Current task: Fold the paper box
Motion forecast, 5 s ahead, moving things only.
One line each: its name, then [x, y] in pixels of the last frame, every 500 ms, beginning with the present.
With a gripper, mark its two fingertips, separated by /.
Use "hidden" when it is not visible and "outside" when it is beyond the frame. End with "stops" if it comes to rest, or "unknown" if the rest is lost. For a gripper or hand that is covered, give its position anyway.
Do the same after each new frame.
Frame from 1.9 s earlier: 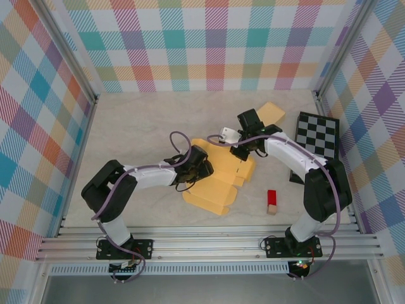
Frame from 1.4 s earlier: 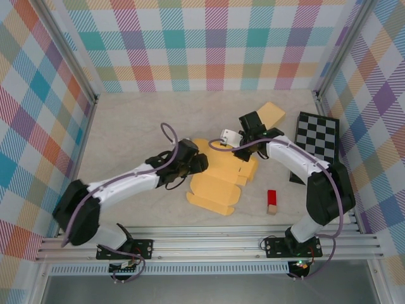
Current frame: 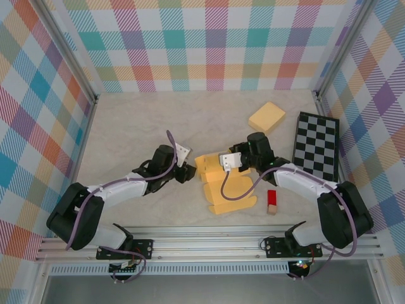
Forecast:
robot's left gripper: [186, 163]/[194, 168] [194, 170]/[202, 175] [191, 167]/[200, 173] [170, 173]/[180, 177] [181, 166]/[191, 171] [187, 163]/[196, 169] [193, 164]/[201, 170] [200, 167]/[209, 173] [200, 171]/[209, 176] [202, 169]/[210, 174] [207, 167]/[215, 171]

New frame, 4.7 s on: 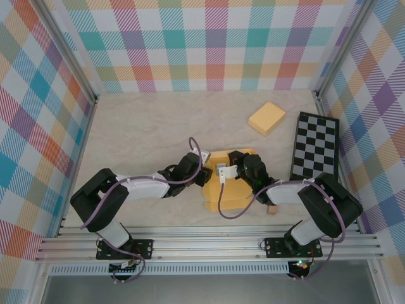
yellow paper box: [230, 177] [231, 178] [232, 179] [230, 174] [221, 166] [217, 163] [217, 163] [217, 162] [217, 161] [216, 160] [212, 160]
robot's left gripper: [201, 166]/[209, 170] [206, 168]/[215, 173] [207, 170]/[217, 177] [175, 159]/[189, 166] [171, 153]/[185, 158] [175, 151]/[187, 156] [183, 155]/[193, 161] [188, 155]/[198, 160] [189, 155]/[199, 158] [191, 151]/[197, 153] [191, 147]/[192, 148]
robot's right gripper: [229, 154]/[229, 154] [230, 154]/[230, 154] [231, 155]/[231, 155] [232, 150]/[232, 150] [220, 137]/[220, 137] [215, 141]/[215, 141] stops

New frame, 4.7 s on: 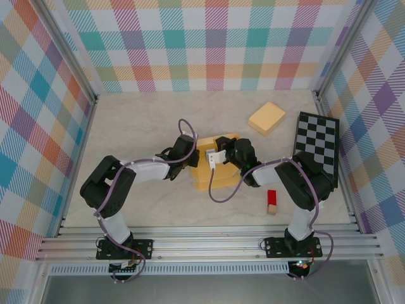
yellow paper box: [216, 160] [210, 160] stops
robot's left gripper: [191, 151]/[195, 152] [189, 146]/[191, 147] stops
robot's right gripper: [215, 140]/[215, 140] [216, 142]/[217, 140] [225, 132]/[229, 127] [219, 141]/[222, 138] [218, 132]/[225, 130] [215, 139]/[222, 140] [219, 138]/[227, 139] [212, 138]/[218, 140] [218, 138]/[226, 140] [228, 138]/[233, 140] [236, 134]/[243, 131]

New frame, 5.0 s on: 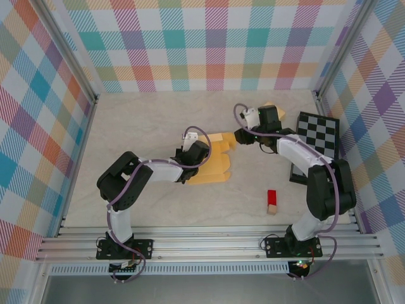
robot's right gripper: [236, 134]/[243, 131] [238, 133]/[243, 129] [226, 148]/[227, 148] [231, 143]/[233, 144] [227, 144]/[228, 144] [215, 145]/[217, 146] [216, 147]/[218, 148] [226, 139]/[230, 140] [244, 136]/[251, 131] [233, 140]/[236, 133] [228, 144]/[230, 137]

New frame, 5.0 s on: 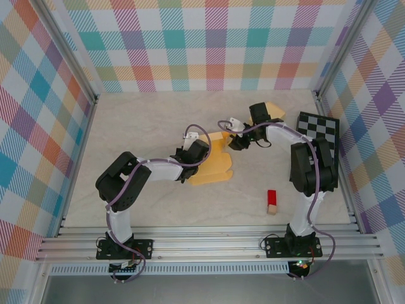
robot's right gripper: [228, 144]/[230, 137] [228, 147]/[230, 139] [237, 131]/[240, 123] [233, 140]/[233, 131] [228, 149]/[227, 140] [238, 144]/[237, 132] [246, 136]/[247, 125] [233, 150]/[232, 142] [233, 153]/[233, 144] [228, 150]/[229, 146] [224, 149]/[227, 145]

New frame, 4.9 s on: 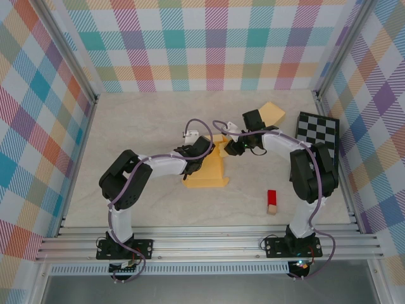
yellow paper box: [206, 160] [206, 161] [209, 161] [211, 160] [213, 160] [215, 160] [216, 159] [218, 159] [219, 157] [219, 156] [221, 155]
robot's left gripper: [187, 149]/[188, 149] [186, 151]/[187, 151] [186, 153]/[187, 153] [187, 157]/[188, 156] [190, 158]/[191, 158] [192, 160]/[193, 159] [194, 159]/[195, 159] [195, 159]/[197, 158] stops
robot's right gripper: [225, 149]/[227, 145] [217, 149]/[221, 146] [214, 147]/[220, 144] [217, 142]/[219, 141] [220, 142]/[223, 141] [218, 144]/[223, 143] [227, 145]/[228, 145] [228, 145]/[232, 144] [221, 142]/[230, 139] [223, 137]/[224, 136] [227, 137]/[229, 136]

